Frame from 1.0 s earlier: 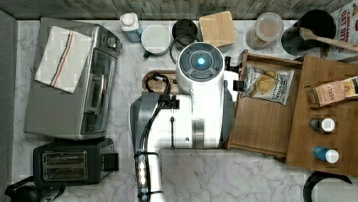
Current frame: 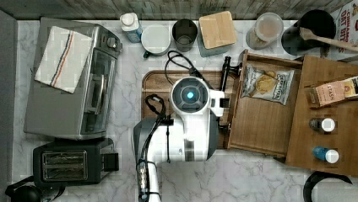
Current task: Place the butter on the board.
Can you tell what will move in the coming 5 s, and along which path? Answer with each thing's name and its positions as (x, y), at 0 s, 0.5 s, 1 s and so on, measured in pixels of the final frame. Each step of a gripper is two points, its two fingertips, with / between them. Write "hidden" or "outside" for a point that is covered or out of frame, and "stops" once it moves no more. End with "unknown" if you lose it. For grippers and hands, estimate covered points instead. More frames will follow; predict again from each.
gripper: (186, 114)/(183, 110) (170, 130)/(166, 126) (162, 134)/(160, 131) (158, 129)/(155, 125) (156, 127)/(154, 123) (157, 134)/(155, 131) (160, 138)/(152, 128) (162, 144)/(149, 127) (162, 142)/(149, 124) (162, 141)/(149, 124) (161, 139)/(149, 121)

